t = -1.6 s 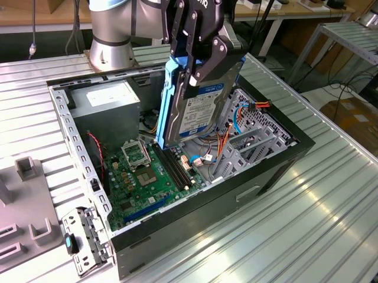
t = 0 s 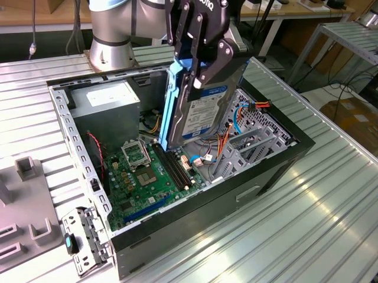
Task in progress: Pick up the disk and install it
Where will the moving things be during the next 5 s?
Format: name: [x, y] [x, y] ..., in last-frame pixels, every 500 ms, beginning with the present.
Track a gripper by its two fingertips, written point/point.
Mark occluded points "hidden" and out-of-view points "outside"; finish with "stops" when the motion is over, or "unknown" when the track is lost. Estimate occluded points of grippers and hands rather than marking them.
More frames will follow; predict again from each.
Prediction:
hard disk in blue caddy: [201, 101] [209, 101] [217, 101] [225, 100] [232, 100] [235, 99] [238, 99] [242, 98] [245, 97] [249, 96] [252, 96]
gripper: [185, 85]/[195, 98] [199, 83]/[210, 95] [212, 82]/[222, 94] [217, 85]/[228, 96] [220, 86]/[231, 97] [220, 86]/[232, 97] [223, 85]/[234, 97] [230, 84]/[241, 95] [235, 83]/[246, 94] [239, 82]/[250, 93] [242, 81]/[253, 92]

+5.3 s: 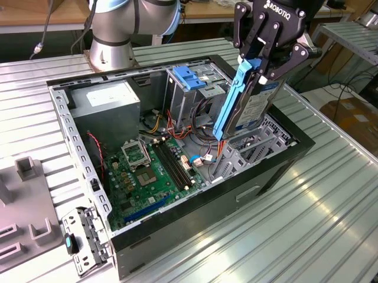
hard disk in blue caddy: [253, 96] [253, 96] [254, 95] [256, 95] [261, 94] [265, 93] [266, 93] [266, 93] [267, 94] [268, 96] [268, 100]
gripper: [243, 81]/[254, 92] [243, 81]/[254, 92] [244, 81]/[255, 91] [245, 81]/[256, 91] [249, 80]/[261, 91] [256, 79]/[267, 89] [257, 79]/[268, 89] [257, 79]/[268, 89] [257, 79]/[268, 89] [259, 82]/[270, 92] [258, 86]/[269, 96]

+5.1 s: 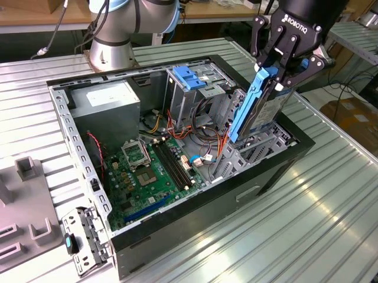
hard disk in blue caddy: [268, 101] [268, 103] [268, 105] [267, 107] [267, 109] [267, 111] [266, 112] [266, 113] [265, 115] [264, 116] [263, 118]
gripper: [258, 87]/[269, 97] [260, 90]/[271, 100] [260, 91]/[271, 101] [261, 92]/[272, 102] [260, 95]/[271, 105] [259, 97]/[270, 107] [259, 98]/[269, 108] [258, 99]/[269, 109] [257, 100]/[268, 110] [257, 102]/[267, 112] [255, 104]/[266, 114]

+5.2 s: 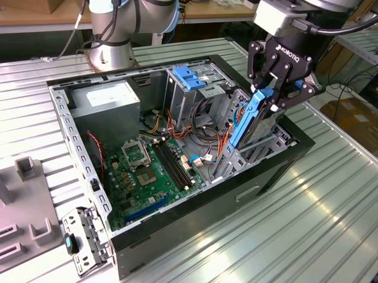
hard disk in blue caddy: [262, 119] [261, 121] [260, 123] [259, 125] [258, 126] [253, 134] [246, 145] [245, 147] [244, 149] [243, 151] [242, 152]
gripper: [255, 105]/[265, 115] [254, 107]/[264, 117] [253, 109]/[263, 119] [252, 111]/[262, 121] [252, 112]/[262, 122] [251, 114]/[261, 124] [251, 114]/[261, 124] [248, 115]/[261, 128] [250, 124]/[254, 128] [253, 128]/[253, 128] [254, 129]/[254, 130]

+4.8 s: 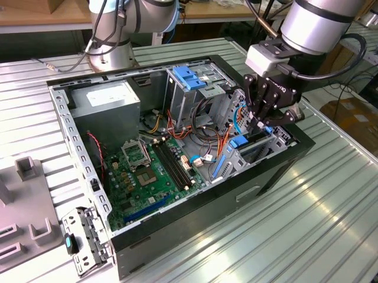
gripper: [254, 129]/[254, 129] [254, 129]/[254, 130] [254, 129]/[254, 130] [254, 129]/[254, 129] [258, 128]/[258, 128] [261, 127]/[261, 127] [261, 126]/[261, 126] [261, 125]/[262, 126] [262, 125]/[262, 125] [264, 124]/[264, 125] [268, 123]/[268, 123]

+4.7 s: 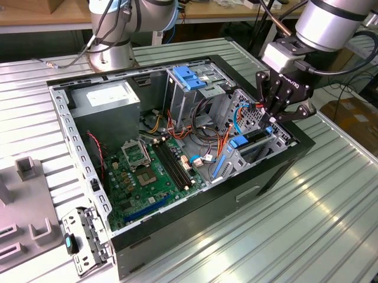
gripper: [265, 124]/[265, 124] [269, 122]/[269, 123] [270, 122]/[270, 122] [270, 122]/[270, 122] [270, 121]/[270, 121] [271, 120]/[271, 121] [270, 118]/[270, 118] [268, 115]/[269, 115] [269, 112]/[269, 112] [269, 109]/[270, 110] [267, 107]/[272, 111]

